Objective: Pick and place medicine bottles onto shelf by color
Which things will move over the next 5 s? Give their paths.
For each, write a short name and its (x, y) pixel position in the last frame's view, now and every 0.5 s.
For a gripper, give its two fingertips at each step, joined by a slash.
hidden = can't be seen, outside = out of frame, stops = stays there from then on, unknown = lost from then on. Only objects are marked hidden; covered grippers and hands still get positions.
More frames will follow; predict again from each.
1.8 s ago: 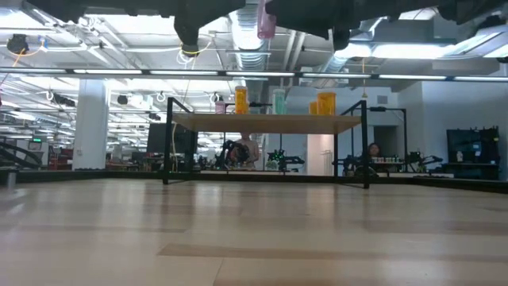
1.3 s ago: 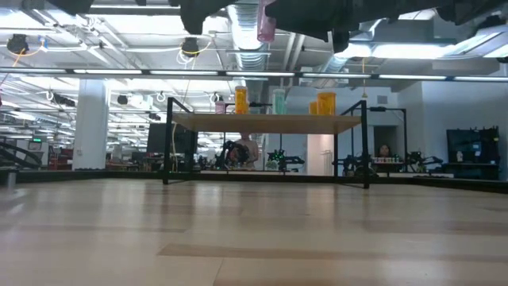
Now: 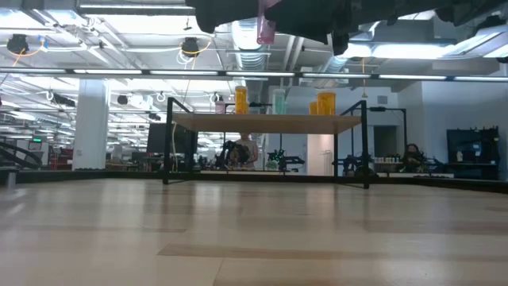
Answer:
pink medicine bottle: (266, 22) (267, 23) (267, 22) (250, 19) (233, 16) (221, 33) (216, 68) (211, 85) (213, 94) (215, 102) (213, 103)
robot's left gripper: (269, 9)/outside (272, 1)/outside outside outside outside (220, 23)/(225, 21) (215, 59)/(220, 57) (210, 73)/(215, 71) (216, 88)/(221, 86) (215, 92)/(220, 91) (213, 94)/(218, 93)
robot's right gripper: (266, 17)/(270, 25) (266, 18)/(270, 27) (266, 19)/(270, 27) (265, 17)/(269, 26) (265, 9)/(273, 33) (264, 11)/(273, 34) (265, 16)/(274, 38) stops

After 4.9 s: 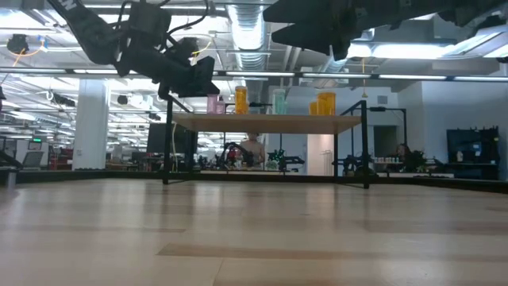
pink medicine bottle: (213, 103) (214, 102) (214, 102) (216, 103) (214, 105) (212, 80) (210, 13) hidden hidden hidden hidden
robot's left gripper: (213, 94)/(218, 93) (212, 95)/(217, 93) (214, 92)/(219, 90) (215, 99)/(220, 97) (221, 109)/(226, 107) (217, 88)/(222, 86) outside outside outside outside outside
robot's right gripper: (263, 18)/(273, 40) (263, 20)/(272, 42) (262, 21)/(272, 43) (262, 21)/(272, 43) (263, 26)/(273, 47) (262, 27)/(273, 48) outside/(263, 16) outside outside outside outside

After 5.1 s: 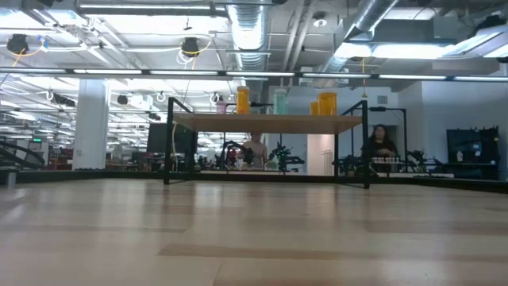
pink medicine bottle: hidden hidden hidden hidden hidden hidden hidden hidden (219, 18) (222, 66) (219, 80)
robot's left gripper: outside outside outside outside outside outside outside outside (221, 4)/(226, 1) (222, 62)/(227, 60) (219, 86)/(224, 86)

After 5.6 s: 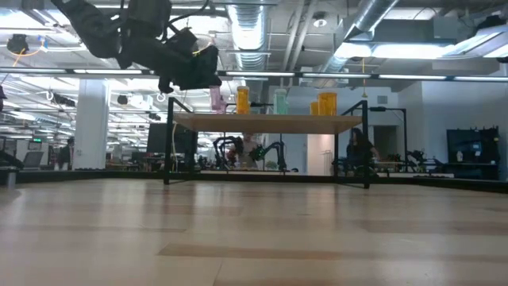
robot's left gripper: (214, 86)/(220, 84) (215, 89)/(220, 88) (213, 93)/(220, 91) (215, 92)/(221, 90) (217, 85)/(223, 83) (204, 21)/(208, 16) outside outside outside outside outside

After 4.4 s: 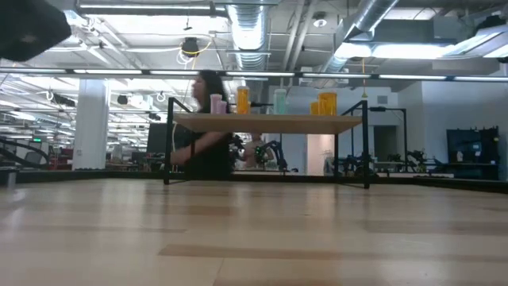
pink medicine bottle: hidden hidden hidden (110, 37) (172, 45) (216, 65) (214, 95) (214, 99) stops
robot's left gripper: outside outside outside (28, 43)/outside (201, 19)/(202, 14) (215, 67)/(218, 65) (212, 90)/(214, 89) (211, 99)/(213, 98) (210, 100)/(214, 99) (206, 90)/(211, 88) (194, 27)/(197, 21)

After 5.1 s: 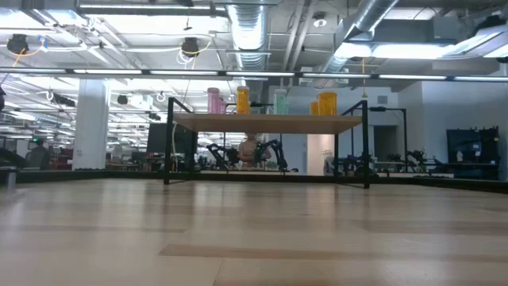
robot's left gripper: (192, 9)/(194, 1) outside outside outside outside (108, 4)/outside (124, 46)/(121, 43) (118, 51)/(118, 51) (109, 41)/(108, 41) (100, 19)/(99, 19) (100, 44)/(100, 44)
robot's right gripper: outside outside outside outside (414, 9)/(412, 12) (426, 4)/(426, 4) (413, 55)/(413, 55) (403, 68)/(402, 68) (395, 75)/(395, 76) stops

